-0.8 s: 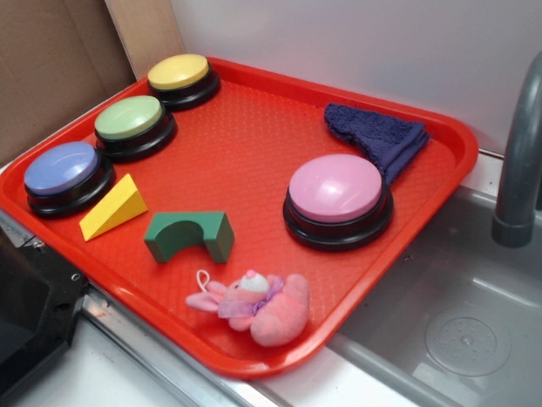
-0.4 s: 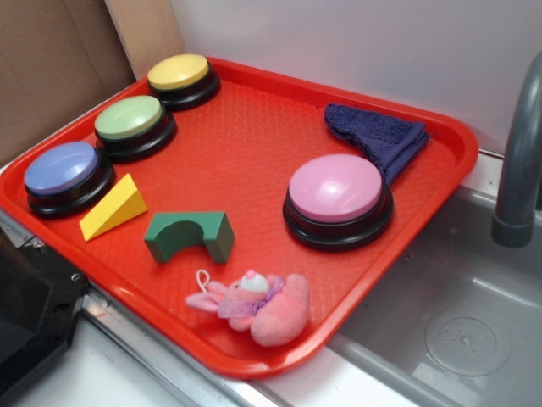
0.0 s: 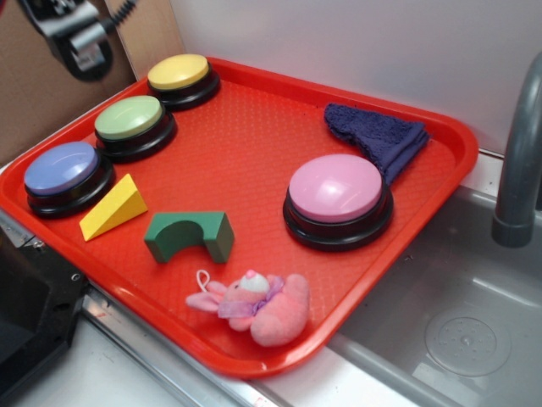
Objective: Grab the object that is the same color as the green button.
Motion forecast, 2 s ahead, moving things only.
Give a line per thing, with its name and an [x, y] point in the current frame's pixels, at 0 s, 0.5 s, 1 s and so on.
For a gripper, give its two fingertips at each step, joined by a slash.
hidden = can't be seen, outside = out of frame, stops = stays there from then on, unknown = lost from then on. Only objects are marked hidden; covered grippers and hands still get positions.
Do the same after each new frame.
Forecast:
green arch block: [190, 237] [190, 237] [190, 237] [193, 234] [187, 222]
robot's right gripper: [68, 33]/[97, 61] [175, 129]/[175, 175] [214, 199]/[202, 254] [226, 227]/[216, 278] [213, 228]/[210, 254]

